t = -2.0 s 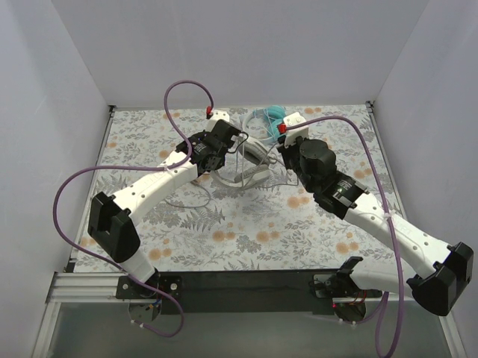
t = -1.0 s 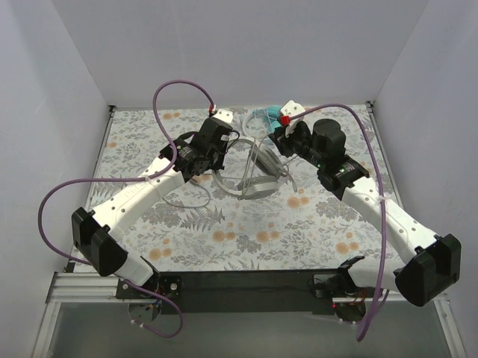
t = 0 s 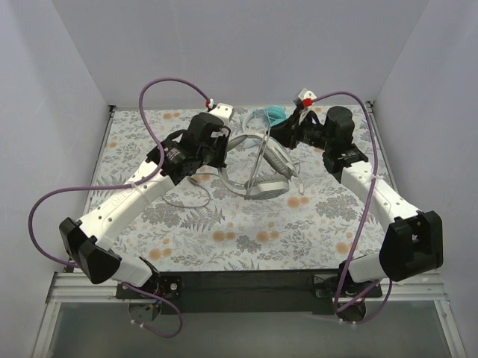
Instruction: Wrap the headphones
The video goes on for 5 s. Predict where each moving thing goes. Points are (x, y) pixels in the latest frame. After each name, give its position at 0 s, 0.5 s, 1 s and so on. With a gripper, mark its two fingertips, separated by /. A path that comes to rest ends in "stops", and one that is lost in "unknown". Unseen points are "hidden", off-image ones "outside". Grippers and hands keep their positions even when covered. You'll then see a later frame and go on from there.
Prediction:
white headphones with cable: (261, 167) (268, 151) (271, 139) (274, 131) (274, 124) (275, 121) (276, 118) (273, 115) (264, 109) (255, 96) (243, 98)
robot's left gripper: (224, 155)/(227, 156) (229, 137)/(232, 138) (230, 125)/(233, 126) (229, 120)/(233, 120) (229, 113)/(233, 113) (230, 111)/(233, 111) (230, 108)/(233, 109) (228, 105)/(232, 105) (217, 104)/(221, 104) (204, 92)/(208, 92) (189, 90)/(192, 90)
robot's right gripper: (267, 131)/(268, 129) (264, 134)/(265, 132) (259, 137)/(260, 136) (246, 145)/(247, 144) (233, 152)/(234, 152) (222, 148)/(223, 148) (215, 147)/(216, 147) (212, 150)/(212, 150) (222, 178)/(222, 178) (217, 192)/(217, 192) (227, 194)/(227, 194)

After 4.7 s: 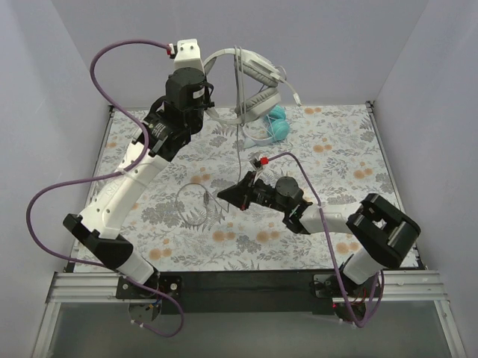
white headphones with cable: (249, 88) (239, 104) (232, 123) (236, 145) (239, 157) (243, 159) (244, 159) (246, 163) (248, 165) (247, 164) (247, 161)
robot's left gripper: (197, 86)/(200, 85) (190, 98)/(193, 97) (189, 118)/(192, 118) (202, 136)/(205, 136) (204, 146)/(207, 146) (205, 146)/(208, 147) (204, 145)/(207, 145) (208, 146)/(211, 147) (212, 150)/(215, 151) (209, 149)/(213, 150) (210, 146)/(213, 147)
robot's right gripper: (218, 193)/(218, 193) (234, 194)/(234, 194) (249, 184)/(249, 184) (260, 171)/(260, 171) (268, 165)/(268, 165) (276, 157)/(276, 157) (279, 154)/(281, 153) (280, 144)/(282, 143) (281, 139)/(285, 136) (286, 139)/(288, 138) (292, 141)/(293, 141)

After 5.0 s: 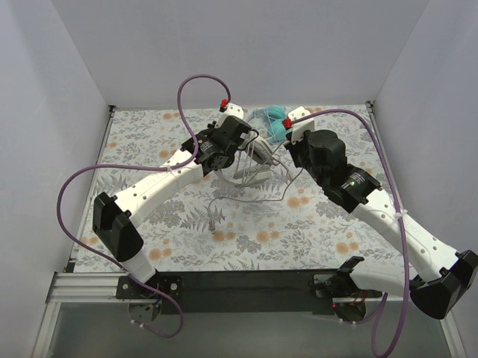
white headphones with cable: (247, 161) (248, 159) (248, 158) (248, 158) (249, 158) (254, 162) (261, 167) (264, 165) (266, 163) (266, 161) (266, 158)
robot's left gripper: (210, 146)/(213, 147) (209, 144)/(212, 145) (211, 143)/(214, 144) (209, 142)/(212, 143) (210, 141)/(213, 142) (217, 147)/(220, 148) (224, 148)/(227, 149) (228, 147)/(231, 149) (228, 145)/(232, 146) (228, 144)/(232, 145) (227, 139)/(231, 141)
robot's right gripper: (292, 141)/(293, 141) (297, 142)/(298, 142) (298, 137)/(299, 136) (299, 137)/(301, 136) (301, 136)/(304, 134) (286, 128)/(290, 125) (279, 126)/(282, 122) (279, 127)/(281, 125) (281, 126)/(283, 125) (275, 130)/(276, 128) (270, 130)/(271, 129)

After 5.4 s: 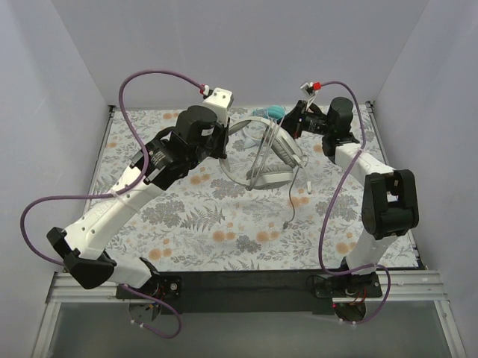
white headphones with cable: (265, 154) (265, 152) (266, 148) (262, 146) (259, 144) (253, 143) (254, 145) (260, 148) (267, 153) (268, 154) (272, 148)
robot's left gripper: (226, 138)/(229, 139) (225, 135)/(229, 137) (226, 133)/(230, 134) (222, 130)/(226, 131) (215, 129)/(219, 130) (208, 129)/(212, 130) (206, 130)/(211, 130) (217, 134)/(221, 135) (226, 139)/(230, 140) (229, 141)/(233, 142) (233, 132)/(237, 133)
robot's right gripper: (269, 126)/(269, 125) (279, 114)/(279, 114) (290, 101)/(290, 101) (299, 97)/(299, 97) (303, 100)/(303, 100) (305, 100)/(305, 100) (306, 96)/(306, 96) (293, 99)/(293, 99) (281, 103)/(281, 103) (276, 100)/(276, 100) (262, 124)/(262, 124)

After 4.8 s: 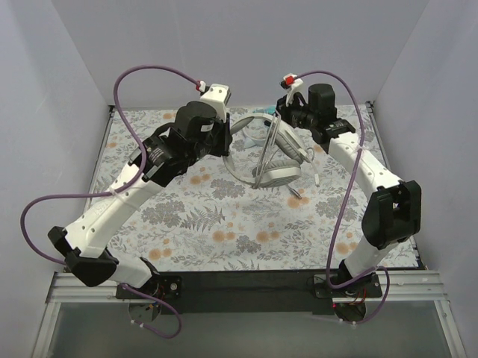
white headphones with cable: (269, 152) (278, 140) (277, 128) (269, 117) (260, 105) (248, 113) (242, 133) (241, 144) (247, 151) (253, 157) (258, 163)
robot's left gripper: (229, 138)/(233, 139) (234, 125)/(238, 126) (231, 116)/(235, 117) (222, 105)/(226, 104) (212, 100)/(216, 99) (202, 112)/(206, 112) (204, 133)/(207, 132) (202, 145)/(206, 144) (210, 157)/(213, 157) (217, 157)/(220, 157) (219, 157)/(223, 157)
robot's right gripper: (265, 121)/(265, 121) (256, 130)/(256, 130) (251, 139)/(251, 139) (239, 172)/(239, 172) (241, 206)/(241, 206) (233, 219)/(233, 219) (227, 219)/(227, 219) (240, 200)/(240, 200) (252, 179)/(252, 179) (266, 152)/(266, 152) (268, 140)/(268, 140)

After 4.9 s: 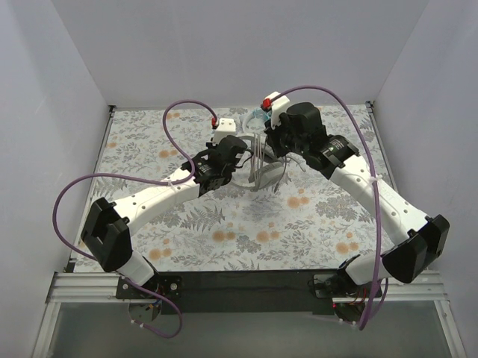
white headphones with cable: (258, 163) (258, 164) (258, 168) (259, 172) (262, 170) (265, 168) (264, 171) (264, 173) (257, 180) (251, 184) (246, 185)
robot's left gripper: (220, 157)/(223, 157) (218, 158)/(222, 158) (217, 160)/(220, 160) (221, 162)/(225, 162) (222, 163)/(226, 164) (226, 155)/(229, 155) (227, 154)/(231, 155) (224, 166)/(228, 166) (219, 174)/(222, 173) (212, 181)/(215, 181) (207, 183)/(210, 182)
robot's right gripper: (267, 141)/(267, 141) (265, 129)/(266, 129) (265, 122)/(266, 122) (270, 121)/(270, 121) (267, 137)/(267, 137) (265, 142)/(265, 142) (262, 151)/(263, 150) (261, 163)/(261, 163) (254, 176)/(255, 176) (247, 184)/(248, 184) (245, 189)/(246, 189)

